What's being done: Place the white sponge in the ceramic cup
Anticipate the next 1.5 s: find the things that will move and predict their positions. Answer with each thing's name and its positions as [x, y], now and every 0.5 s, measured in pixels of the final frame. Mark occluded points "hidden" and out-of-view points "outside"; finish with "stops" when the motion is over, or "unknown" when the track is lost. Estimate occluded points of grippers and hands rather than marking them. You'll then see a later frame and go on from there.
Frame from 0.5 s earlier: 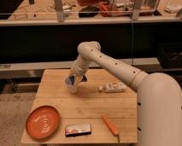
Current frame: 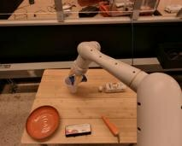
blue sponge: [78, 79] [78, 80] [81, 85] [86, 95]

